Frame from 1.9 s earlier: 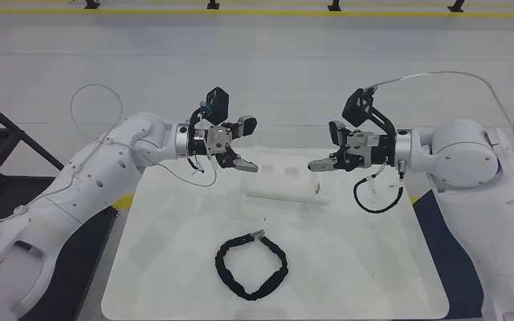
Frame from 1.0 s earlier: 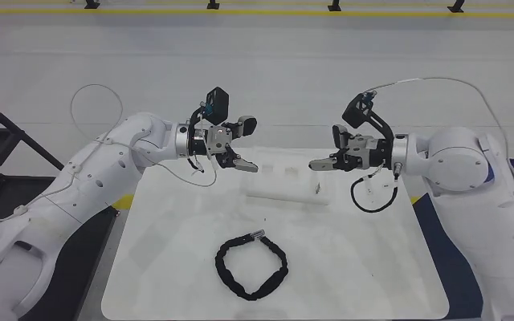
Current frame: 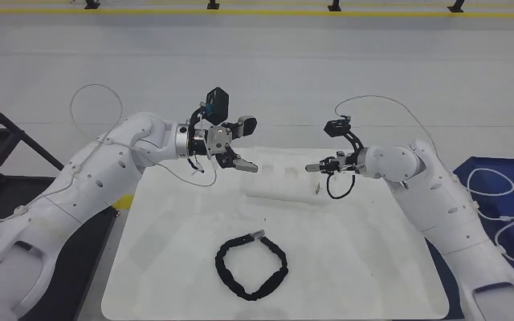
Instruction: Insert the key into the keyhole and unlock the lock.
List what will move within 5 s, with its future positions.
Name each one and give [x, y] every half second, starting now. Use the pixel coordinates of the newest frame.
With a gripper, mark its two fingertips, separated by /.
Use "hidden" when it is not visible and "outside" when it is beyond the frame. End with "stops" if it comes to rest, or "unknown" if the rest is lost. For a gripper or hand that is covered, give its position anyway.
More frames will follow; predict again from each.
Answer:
small metal key: [318, 189] [318, 189] [318, 189] [318, 188] [317, 186] [317, 179] [317, 169] [319, 161] [327, 153] [334, 154] [337, 154]
robot's right gripper: [305, 169]/[335, 161] [298, 183]/[330, 179] [303, 187]/[321, 185] [308, 189]/[320, 188] [315, 189]/[316, 188] [316, 180]/[317, 180] [313, 167]/[314, 167] [312, 163]/[313, 163] [324, 150]/[325, 150] [333, 152]/[333, 152] [333, 152]/[333, 152]

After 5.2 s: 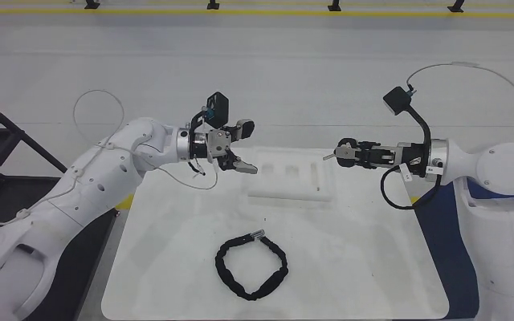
small metal key: [337, 154] [337, 154] [337, 154] [337, 154] [337, 154] [337, 154] [337, 154] [337, 154] [335, 156] [327, 169] [320, 178]
black chain lock: [251, 266] [251, 266] [251, 266] [251, 266] [251, 266] [251, 266] [251, 266] [251, 266] [253, 265] [262, 255] [278, 231]
robot's left gripper: [253, 126]/[257, 173] [249, 166]/[252, 209] [255, 194]/[253, 238] [258, 214]/[253, 257] [258, 214]/[253, 257] [255, 214]/[250, 257] [256, 218]/[249, 261] [258, 235]/[257, 245] [262, 232]/[262, 234] [273, 222]/[272, 224] [279, 206]/[279, 208]
robot's right gripper: [333, 152]/[333, 152] [333, 152]/[333, 152] [333, 152]/[333, 152] [333, 152]/[333, 152] [333, 152]/[333, 152] [333, 152]/[333, 152] [333, 152]/[333, 152] [333, 152]/[333, 152] [333, 152]/[333, 152] [323, 169]/[323, 169] [317, 174]/[317, 174]

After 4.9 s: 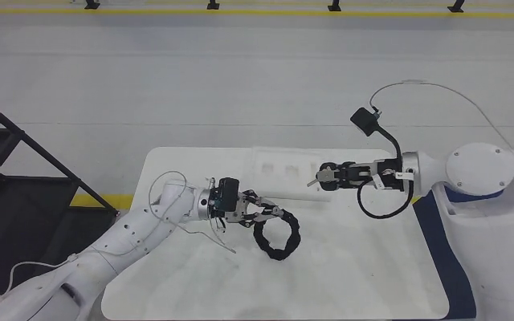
small metal key: [319, 179] [326, 174] [327, 173] [320, 173] [308, 180] [304, 185] stops
black chain lock: [277, 234] [284, 221] [284, 216] [291, 209] [294, 208] [295, 207] [296, 209] stops
robot's left gripper: [279, 210]/[278, 212] [282, 195]/[282, 196] [281, 193]/[281, 194] [292, 188]/[293, 190] [294, 190]/[295, 192] [296, 188]/[297, 190] [297, 190]/[298, 191] stops
robot's right gripper: [315, 176]/[316, 176] [323, 171]/[323, 171] [324, 170]/[324, 170] [313, 171]/[314, 171] [305, 177]/[306, 177] [301, 181]/[302, 181] [300, 185]/[301, 185] [302, 184]/[302, 184] [302, 183]/[303, 183] [304, 178]/[305, 178] [299, 184]/[300, 184]

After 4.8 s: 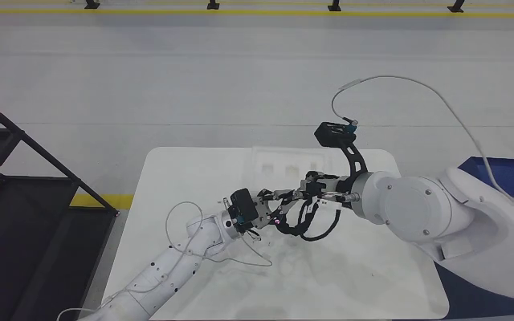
small metal key: [303, 186] [302, 188] [301, 189] [300, 190] [296, 192] [292, 189] [295, 185] [296, 186] [297, 188] stops
robot's right gripper: [301, 183]/[301, 183] [299, 185]/[299, 185] [299, 186]/[300, 186] [298, 186]/[299, 186] [298, 187]/[299, 187] [291, 187]/[298, 187] [270, 196]/[316, 178] [290, 241]/[315, 190] [290, 235]/[316, 185] [305, 230]/[318, 171] [301, 243]/[306, 181]

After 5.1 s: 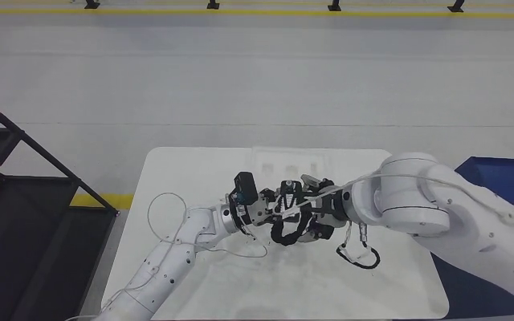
robot's left gripper: [298, 195]/[298, 197] [298, 195]/[298, 197] [297, 197]/[298, 198] [297, 198]/[297, 199] [299, 201]/[300, 202] [299, 200]/[300, 202] [296, 199]/[296, 200] [290, 188]/[290, 190] [297, 190]/[297, 191] [288, 181]/[289, 182] [282, 199]/[282, 200]
robot's right gripper: [301, 245]/[305, 183] [304, 230]/[310, 169] [306, 212]/[305, 176] [305, 196]/[306, 186] [302, 194]/[302, 192] [298, 194]/[299, 193] [297, 207]/[318, 167] [307, 226]/[327, 176] [298, 221]/[312, 188] [308, 205]/[309, 203] [322, 223]/[323, 221]

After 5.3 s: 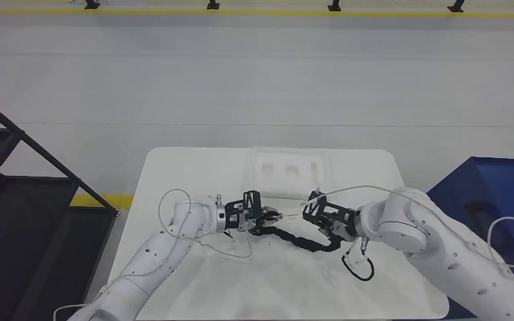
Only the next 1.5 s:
small metal key: [290, 216] [289, 227] [288, 239] [287, 248]
robot's left gripper: [278, 216]/[279, 217] [272, 199]/[274, 237] [267, 147]/[271, 195] [257, 106]/[263, 154]
robot's right gripper: [319, 232]/[322, 224] [305, 238]/[320, 201] [299, 197]/[319, 155] [304, 173]/[316, 126]

